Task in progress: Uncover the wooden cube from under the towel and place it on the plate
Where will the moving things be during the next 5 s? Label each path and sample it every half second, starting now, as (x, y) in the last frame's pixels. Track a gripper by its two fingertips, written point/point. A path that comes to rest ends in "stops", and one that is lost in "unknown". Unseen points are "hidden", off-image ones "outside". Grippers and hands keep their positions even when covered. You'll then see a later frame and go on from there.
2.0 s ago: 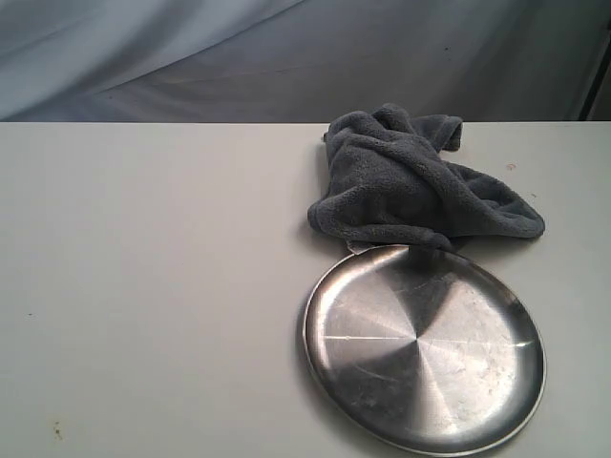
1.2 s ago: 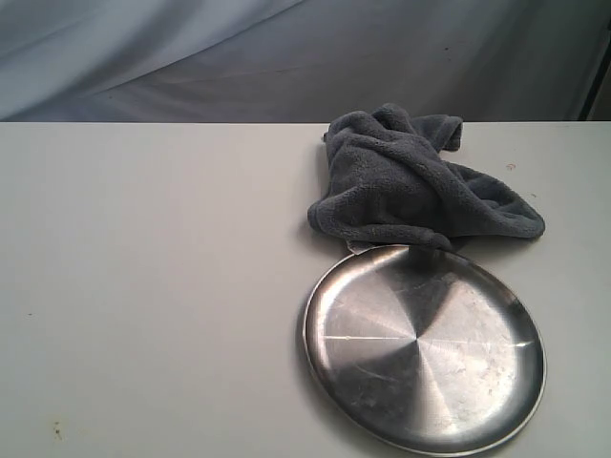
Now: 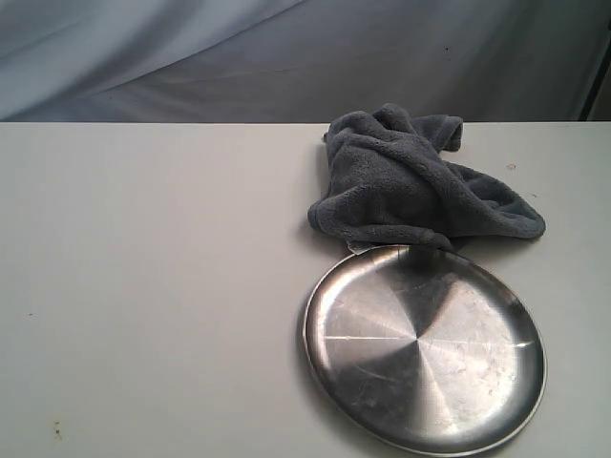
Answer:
robot's right gripper: outside outside (551, 214)/(551, 214) (379, 278)/(379, 278) (391, 238)/(391, 238) (472, 150)/(472, 150) (425, 99)/(425, 99) (325, 141)/(325, 141) (318, 189)/(318, 189) (452, 223)/(452, 223) (475, 130)/(475, 130)

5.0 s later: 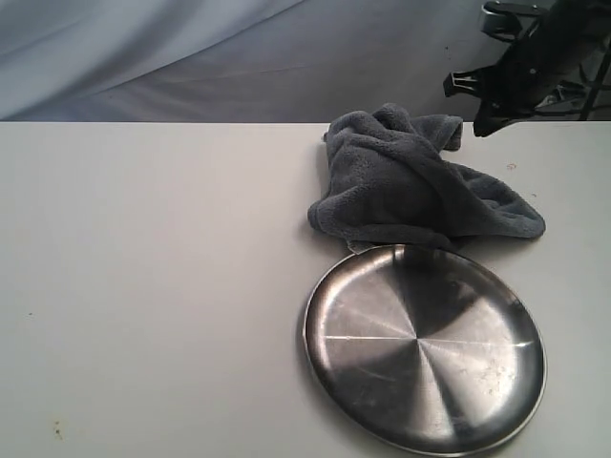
robot's right gripper: (475, 130)/(475, 130) (346, 122)/(346, 122) (293, 173)/(293, 173) (350, 234)/(350, 234) (489, 190)/(489, 190) (452, 135)/(452, 135) (373, 157)/(373, 157) (386, 167)/(386, 167) (366, 143)/(411, 125) (369, 165)/(410, 150) (389, 164)/(393, 162)

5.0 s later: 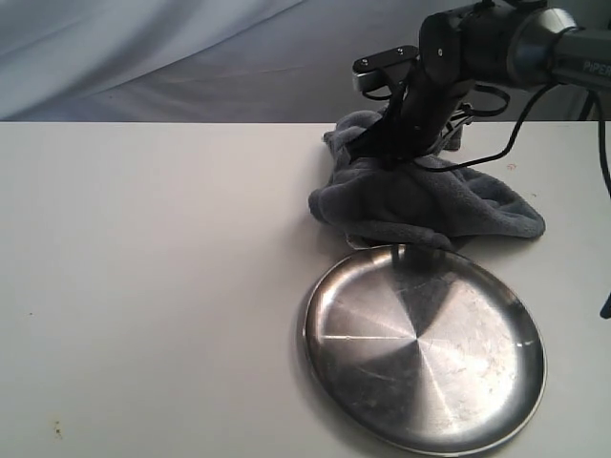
grey towel: (413, 185) (410, 150) (395, 99) (389, 96) (415, 103) (420, 130) (419, 149) stops
robot's right gripper: (388, 166)/(393, 164) (398, 61)/(401, 61) outside outside outside (406, 37)/(409, 36) (417, 82)/(422, 81) (418, 29)/(474, 21) (378, 128)/(408, 123) (368, 160)/(376, 159) (409, 113)/(417, 113)

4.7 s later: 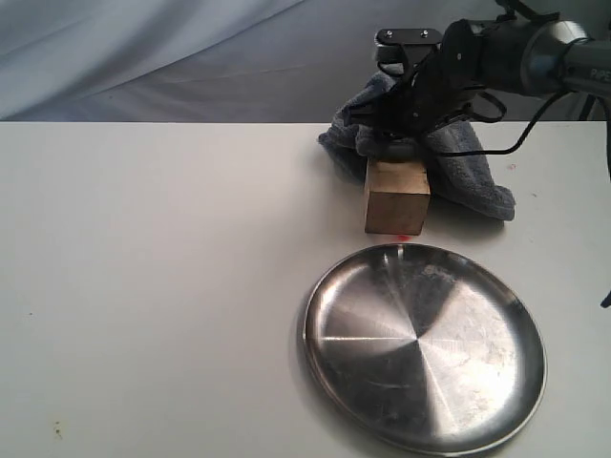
robot's right gripper: (377, 137)/(384, 136) (416, 103)/(424, 103) (383, 163)/(389, 163) (404, 128)/(410, 128) (437, 135)/(442, 135) (401, 115)/(407, 114) (352, 150)/(397, 148) (367, 172)/(430, 169) (356, 178)/(417, 177) (348, 156)/(409, 158) (372, 156)/(435, 158)

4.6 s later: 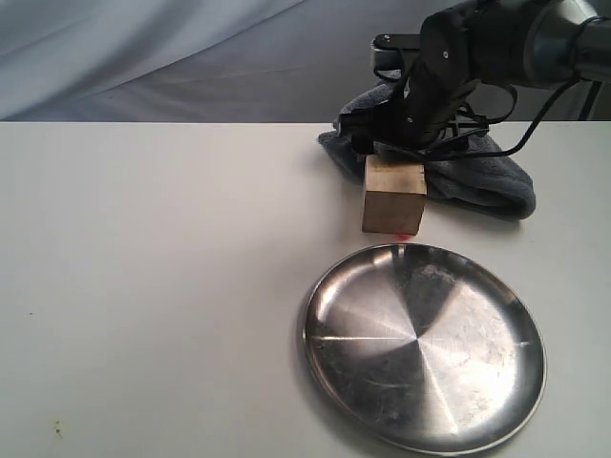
wooden cube: (393, 195) (392, 194) (391, 194) (390, 194) (392, 194) (406, 178) (412, 228) (416, 296) (410, 316) (405, 322) (405, 322)
robot's right gripper: (361, 156)/(423, 155) (369, 157)/(431, 159) (364, 172)/(425, 174) (357, 188)/(415, 189) (358, 190)/(415, 190) (372, 169)/(433, 165) (382, 201)/(454, 194) (385, 312)/(456, 300) (375, 322)/(441, 302) (371, 328)/(435, 305) (367, 327)/(433, 301)

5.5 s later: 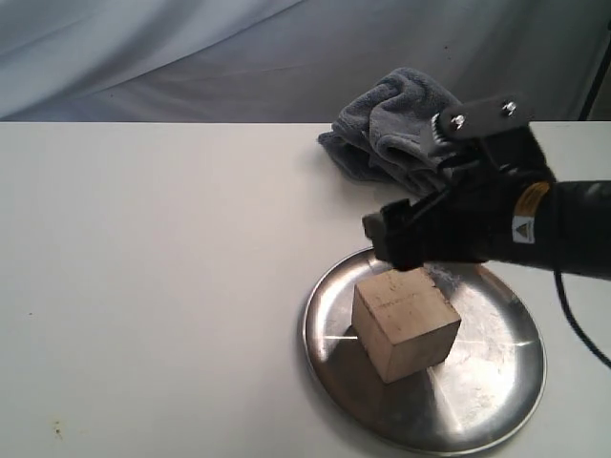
robot's right gripper: (370, 225)/(437, 203) (559, 42)/(569, 43) outside outside outside outside outside outside outside stops

